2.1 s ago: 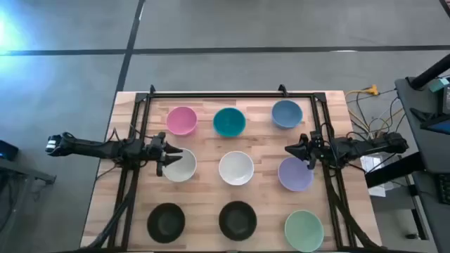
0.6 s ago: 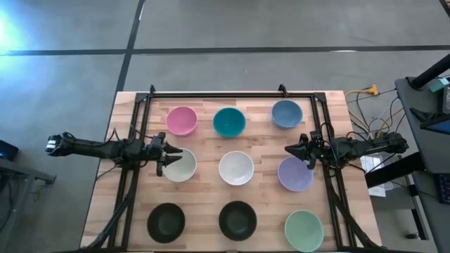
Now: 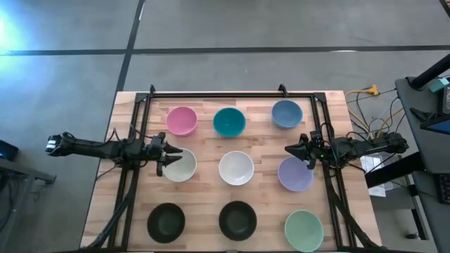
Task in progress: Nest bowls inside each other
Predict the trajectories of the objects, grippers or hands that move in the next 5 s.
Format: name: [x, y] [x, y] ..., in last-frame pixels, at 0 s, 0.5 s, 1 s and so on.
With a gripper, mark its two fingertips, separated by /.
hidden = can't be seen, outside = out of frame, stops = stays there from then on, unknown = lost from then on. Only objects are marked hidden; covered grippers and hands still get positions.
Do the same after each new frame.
robot's left gripper: [184, 153]/[184, 158] [184, 153]/[184, 158] [184, 153]/[184, 158] [184, 147]/[184, 151] [127, 92]/[124, 91] [130, 67]/[130, 66] [158, 67]/[164, 70] [179, 101]/[184, 105] [187, 100]/[191, 105] [179, 97]/[183, 102] [179, 97]/[183, 102]
robot's right gripper: [285, 149]/[285, 148] [285, 149]/[285, 148] [286, 143]/[286, 142] [300, 118]/[299, 119] [328, 92]/[327, 92] [342, 47]/[343, 47] [287, 74]/[288, 73] [289, 104]/[289, 103] [277, 122]/[281, 117] [274, 126]/[278, 121] [276, 127]/[276, 127]

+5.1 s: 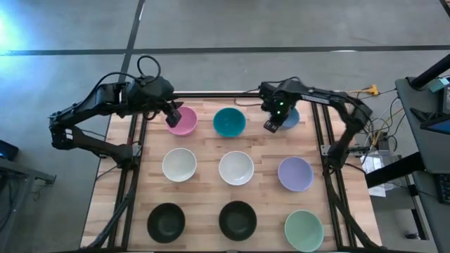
blue bowl: [284, 115] [250, 109] [234, 131] [229, 148] [231, 163] [233, 160] [235, 164] [236, 167] stops
robot's left gripper: [179, 97]/[183, 102] [176, 96]/[180, 102] [175, 99]/[179, 104] [160, 113]/[163, 118] [160, 118]/[162, 123] [157, 118]/[159, 123] [154, 117]/[156, 122] [154, 117]/[156, 122] [154, 117]/[156, 122] [155, 118]/[157, 123] [151, 117]/[154, 121]
robot's right gripper: [274, 126]/[274, 125] [258, 123]/[258, 123] [245, 161]/[245, 161] [228, 176]/[228, 176] [231, 182]/[231, 182] [234, 178]/[234, 178] [235, 183]/[235, 183] [236, 185]/[236, 185] [232, 186]/[232, 182] [195, 156]/[197, 153] [189, 129]/[189, 126]

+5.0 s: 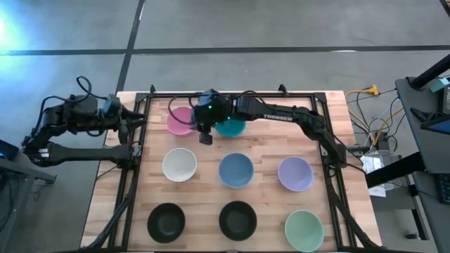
pink bowl: [181, 122] [181, 122] [182, 122] [182, 122] [189, 118] [194, 109] [217, 130] [229, 157] [227, 170] [236, 166] [233, 169]
robot's left gripper: [151, 117]/[154, 121] [155, 116]/[158, 120] [162, 115]/[165, 119] [165, 117]/[168, 120] [165, 118]/[168, 122] [158, 115]/[160, 119] [158, 114]/[160, 119] [163, 116]/[165, 121] [168, 121]/[170, 126] stops
robot's right gripper: [189, 129]/[189, 126] [187, 133]/[186, 127] [189, 132]/[186, 125] [189, 132]/[187, 126] [195, 134]/[194, 133] [190, 118]/[190, 118] [226, 142]/[226, 142] [228, 188]/[228, 188] [224, 188]/[224, 188] [233, 185]/[233, 185] [231, 189]/[231, 189]

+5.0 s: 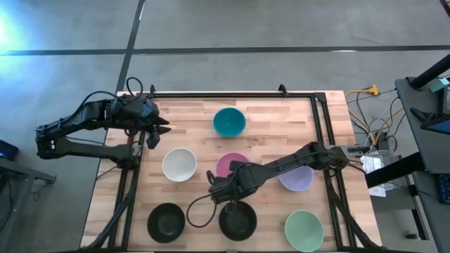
off-white bowl: [179, 164] [179, 164] [179, 164] [179, 164] [179, 164] [195, 158] [214, 150] [240, 164] [239, 168] stops
robot's left gripper: [169, 124]/[171, 129] [169, 124]/[171, 129] [170, 125]/[171, 130] [172, 147]/[174, 151] [170, 152]/[173, 156] [178, 155]/[178, 155] [210, 138]/[210, 138] [232, 153]/[232, 153] [232, 160]/[232, 160] [230, 155]/[230, 156] [227, 148]/[232, 156]
robot's right gripper: [231, 189]/[231, 189] [233, 192]/[233, 190] [223, 179]/[225, 172] [240, 149]/[243, 145] [254, 150]/[256, 146] [262, 147]/[264, 144] [269, 159]/[270, 156] [284, 156]/[284, 153] [293, 150]/[293, 147] stops

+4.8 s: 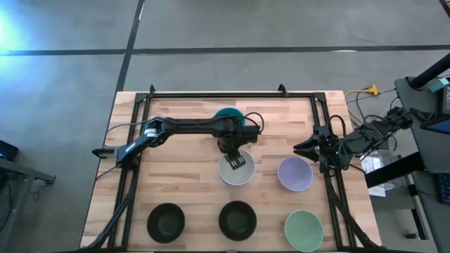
teal bowl: [229, 122] [229, 122] hidden hidden hidden [238, 144] [239, 148] [238, 162] [238, 166] stops
robot's left gripper: [228, 153]/[230, 158] [226, 131]/[230, 141] [222, 127]/[222, 136] [220, 132]/[220, 136] [223, 131]/[223, 131] [227, 157]/[227, 158] [229, 166]/[229, 166] [223, 170]/[223, 170] [222, 172]/[222, 172] [223, 172]/[223, 172] [227, 170]/[222, 173]

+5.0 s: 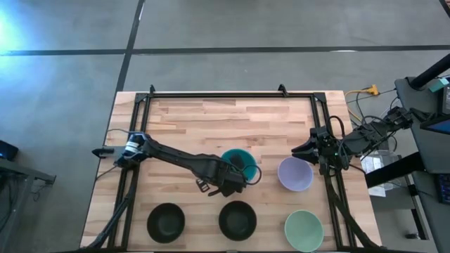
robot's left gripper: [227, 170]/[222, 173] [225, 163]/[219, 169] [222, 152]/[222, 161] [196, 147]/[197, 153] [185, 142]/[185, 148] [193, 149]/[194, 155] stops
robot's right gripper: [292, 155]/[292, 152] [292, 155]/[292, 152] [289, 156]/[289, 153] [275, 155]/[275, 152] [298, 163]/[298, 161] [311, 150]/[314, 148] [307, 159]/[309, 156] [302, 160]/[304, 158] [301, 163]/[303, 161] [298, 166]/[299, 165] [298, 165]/[298, 165]

